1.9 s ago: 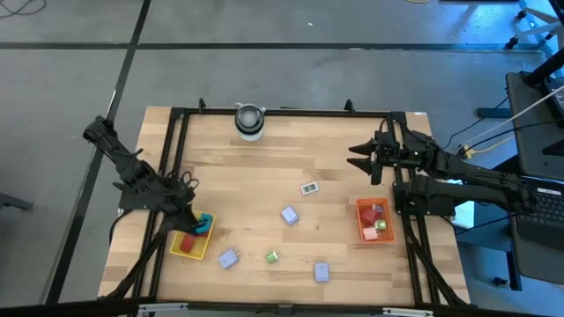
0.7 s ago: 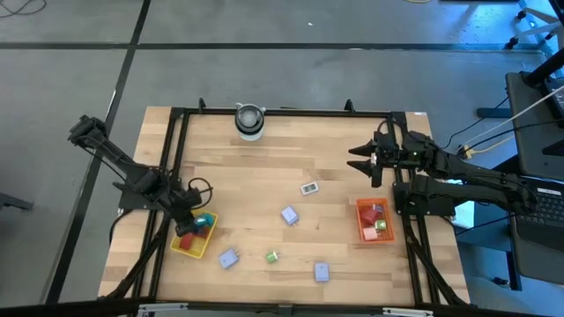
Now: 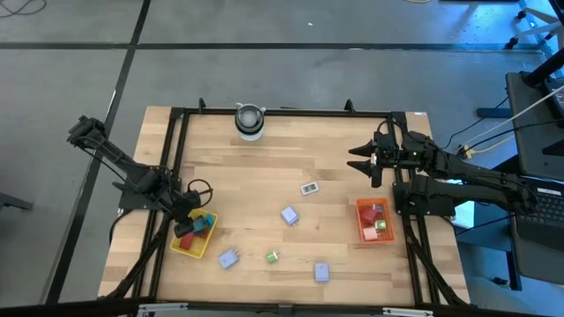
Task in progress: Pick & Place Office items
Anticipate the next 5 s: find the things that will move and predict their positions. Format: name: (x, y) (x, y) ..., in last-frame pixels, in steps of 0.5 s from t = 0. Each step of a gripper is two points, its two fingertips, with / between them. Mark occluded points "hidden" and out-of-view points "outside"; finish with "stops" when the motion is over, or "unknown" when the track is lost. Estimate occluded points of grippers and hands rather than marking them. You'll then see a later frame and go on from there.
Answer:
robot's left gripper: (188, 223)/(191, 231) (192, 219)/(194, 230) (217, 191)/(216, 204) (241, 142)/(247, 157) (241, 133)/(246, 146) (241, 138)/(246, 150) (242, 139)/(247, 152) (242, 140)/(247, 152) (244, 143)/(247, 155) stops
robot's right gripper: (347, 163)/(348, 152) (347, 166)/(348, 154) (347, 161)/(349, 149) (346, 158)/(349, 144) (332, 166)/(332, 154) (323, 178)/(323, 167) (317, 186)/(316, 174) (314, 195)/(312, 182) (313, 197)/(311, 185) (312, 194)/(311, 186) (312, 188)/(312, 186)

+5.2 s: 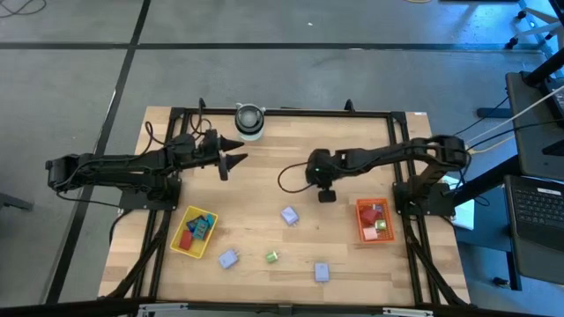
white charger: hidden hidden (307, 146) (290, 167) (287, 168) (284, 169) (281, 171) (279, 172) (279, 175) (279, 176) (271, 172)
robot's left gripper: (244, 144)/(248, 155) (252, 147)/(254, 154) (258, 145)/(257, 149) (269, 151)/(270, 166) (273, 164)/(273, 179) (275, 162)/(275, 178) (275, 163)/(275, 180) (275, 166)/(275, 180) (275, 174)/(275, 178) (276, 174)/(275, 178) (267, 170)/(267, 174)
robot's right gripper: (313, 181)/(313, 178) (309, 151)/(309, 148) (307, 145)/(307, 142) (290, 167)/(290, 164) (284, 169)/(284, 166) (281, 171)/(281, 168) (278, 173)/(279, 169) (277, 175)/(277, 171) (277, 178)/(276, 175) (277, 185)/(277, 172) (279, 187)/(279, 167)

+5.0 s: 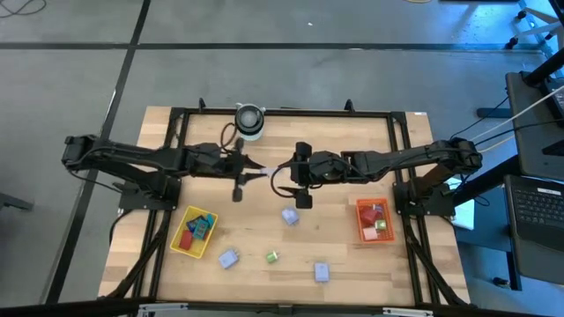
white charger: (271, 172) (225, 176) (204, 200) (199, 213) (197, 224) (195, 235) hidden hidden hidden hidden (191, 240)
robot's left gripper: (267, 170)/(267, 174) (222, 174)/(221, 178) (197, 199)/(197, 201) (195, 224)/(194, 227) (194, 231)/(193, 235) (192, 230)/(193, 236) (200, 221)/(200, 232) (235, 228)/(238, 239) (232, 246)/(235, 259) (227, 252)/(232, 265) (222, 249)/(229, 261)
robot's right gripper: (279, 187)/(279, 167) (286, 189)/(285, 170) (287, 189)/(288, 171) (292, 191)/(293, 173) (292, 191)/(293, 173) (292, 195)/(292, 177) (293, 196)/(292, 178) (298, 196)/(297, 179) (301, 197)/(300, 181) (302, 205)/(300, 188) (303, 213)/(300, 196)

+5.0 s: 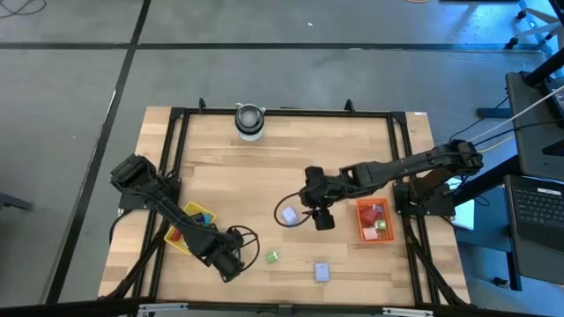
lavender charger: hidden hidden hidden hidden hidden hidden (249, 202) (249, 183) (254, 182) (256, 189) (257, 189)
robot's left gripper: (222, 249)/(229, 261) (220, 250)/(227, 262) (221, 246)/(229, 257) (214, 243)/(221, 254) (215, 248)/(221, 259) (232, 238)/(237, 249) (252, 193)/(254, 205) (253, 179)/(250, 190) (260, 184)/(253, 192) (263, 192)/(254, 199) (264, 192)/(255, 199)
robot's right gripper: (303, 213)/(300, 196) (304, 218)/(301, 202) (305, 219)/(302, 202) (307, 222)/(303, 205) (307, 223)/(303, 206) (309, 217)/(306, 200) (303, 198)/(299, 183) (291, 182)/(287, 165) (287, 190)/(277, 174) (280, 191)/(270, 176) (269, 192)/(260, 177)

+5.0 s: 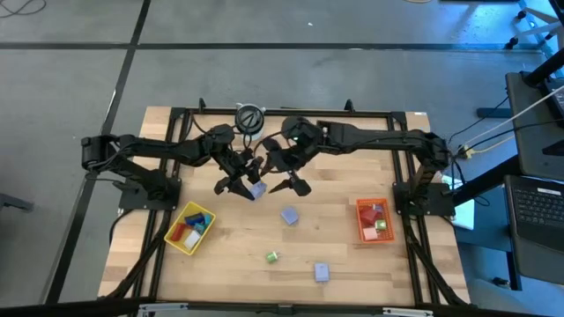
lavender charger: (257, 189) (255, 192) (253, 193) (248, 163) (241, 125) (238, 126) (235, 127) (234, 128) (235, 127) (235, 126) (266, 107)
robot's left gripper: (264, 192)/(255, 199) (262, 193)/(253, 200) (255, 200)/(244, 205) (275, 173)/(271, 184) (248, 121)/(247, 133) (242, 119)/(237, 128) (242, 123)/(237, 131) (243, 124)/(237, 132) (242, 124)/(236, 132) (242, 124)/(236, 133) (239, 128)/(231, 138)
robot's right gripper: (269, 192)/(260, 177) (267, 198)/(257, 183) (270, 205)/(258, 192) (267, 187)/(260, 171) (282, 149)/(281, 132) (256, 139)/(258, 123) (244, 139)/(246, 122) (239, 133)/(243, 117) (239, 128)/(241, 121) (243, 126)/(245, 119) (267, 112)/(270, 104)

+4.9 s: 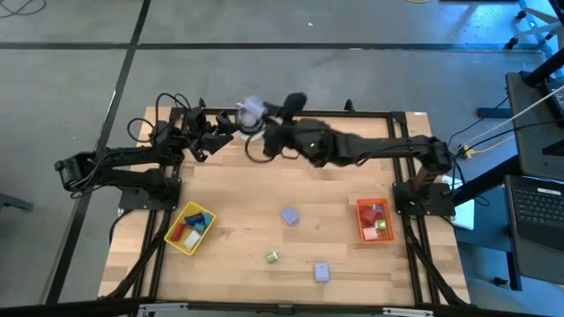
lavender charger: (254, 107) (314, 108) (348, 150) hidden hidden hidden hidden hidden hidden (385, 231) (385, 231)
robot's left gripper: (241, 127)/(233, 136) (223, 153)/(211, 165) (227, 160)/(216, 171) (229, 159)/(218, 170) (231, 158)/(221, 169) (231, 159)/(221, 169) (230, 161)/(220, 170) (232, 156)/(223, 165) (227, 141)/(219, 151) (225, 141)/(218, 151) (225, 145)/(218, 155)
robot's right gripper: (259, 115)/(262, 107) (319, 114)/(323, 106) (353, 156)/(357, 148) (377, 205)/(382, 199) (377, 219)/(382, 214) (375, 226)/(383, 217) (377, 228)/(388, 216) (368, 216)/(379, 205) (331, 198)/(342, 190) (309, 209)/(319, 199) (295, 216)/(303, 203)

